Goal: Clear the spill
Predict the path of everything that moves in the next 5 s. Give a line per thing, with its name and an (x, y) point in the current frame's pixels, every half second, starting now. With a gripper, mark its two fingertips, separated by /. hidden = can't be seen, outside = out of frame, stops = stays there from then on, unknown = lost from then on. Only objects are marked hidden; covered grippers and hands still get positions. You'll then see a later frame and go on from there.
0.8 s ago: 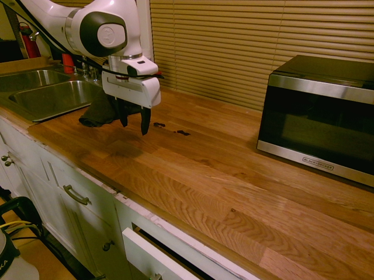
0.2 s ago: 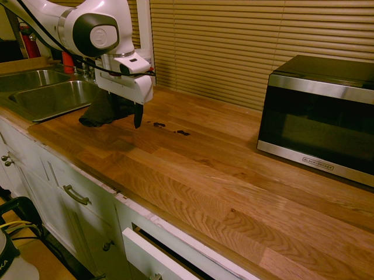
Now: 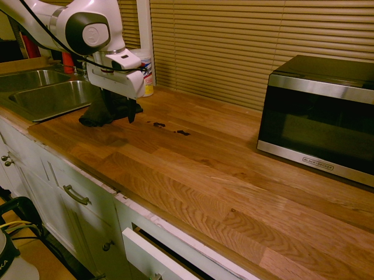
dark cloth: (109, 108) (109, 108) (109, 108) (109, 108) (109, 108) (109, 108) (111, 108) (122, 110) (141, 113) (158, 119) (173, 126)
robot gripper: (110, 114)/(131, 123) (96, 100)/(115, 107) (88, 93)/(105, 97) (93, 95)/(109, 99) (98, 97)/(113, 101) (103, 98)/(114, 101) (111, 99)/(117, 101) (127, 101)/(131, 102) (146, 103)/(150, 104) (164, 109)/(168, 111) (177, 115)/(182, 117)

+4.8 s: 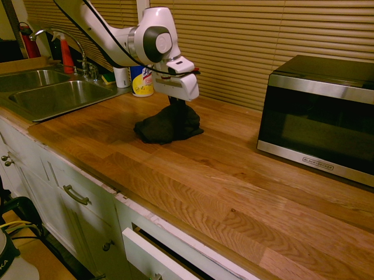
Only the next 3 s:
dark cloth: (169, 125) (178, 128) (181, 130) (154, 121) (135, 115) (121, 111) (111, 107)
robot gripper: (176, 114)/(181, 116) (180, 117)/(184, 118) (179, 117)/(183, 119) (150, 108)/(154, 109) (130, 102)/(134, 103) (115, 99)/(119, 100) (105, 96)/(109, 97)

